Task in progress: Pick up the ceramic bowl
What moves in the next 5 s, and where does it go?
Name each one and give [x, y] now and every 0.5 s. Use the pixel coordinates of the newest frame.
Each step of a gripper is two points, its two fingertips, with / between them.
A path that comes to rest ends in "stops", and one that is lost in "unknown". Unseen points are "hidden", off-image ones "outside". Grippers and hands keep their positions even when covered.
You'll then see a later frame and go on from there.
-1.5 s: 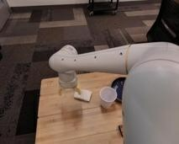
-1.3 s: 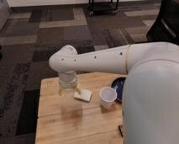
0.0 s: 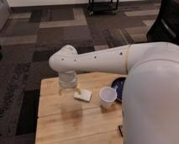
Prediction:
robot's right gripper: [63, 94]/[80, 92] [63, 94]/[80, 92] [63, 94]/[80, 92] [63, 94]/[80, 92] [63, 94]/[80, 92] [63, 94]/[80, 92] [63, 94]/[80, 92] [63, 94]/[80, 92] [63, 94]/[80, 92] [63, 94]/[80, 92] [68, 91]/[85, 90]

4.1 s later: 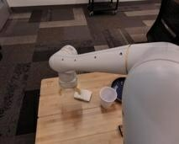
robot's right gripper: [63, 94]/[80, 92] [63, 94]/[80, 92] [69, 90]/[86, 89] [86, 86]/[103, 86] [106, 80]/[123, 82] [105, 80]/[122, 82] [106, 81]/[123, 82] [106, 82]/[122, 83] [105, 82]/[120, 84] [102, 85]/[116, 85] [101, 87]/[116, 87]

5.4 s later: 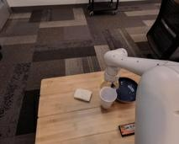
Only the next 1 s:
robot's right gripper: [104, 87]/[114, 87] [111, 86]/[112, 86] [114, 83]/[115, 83]

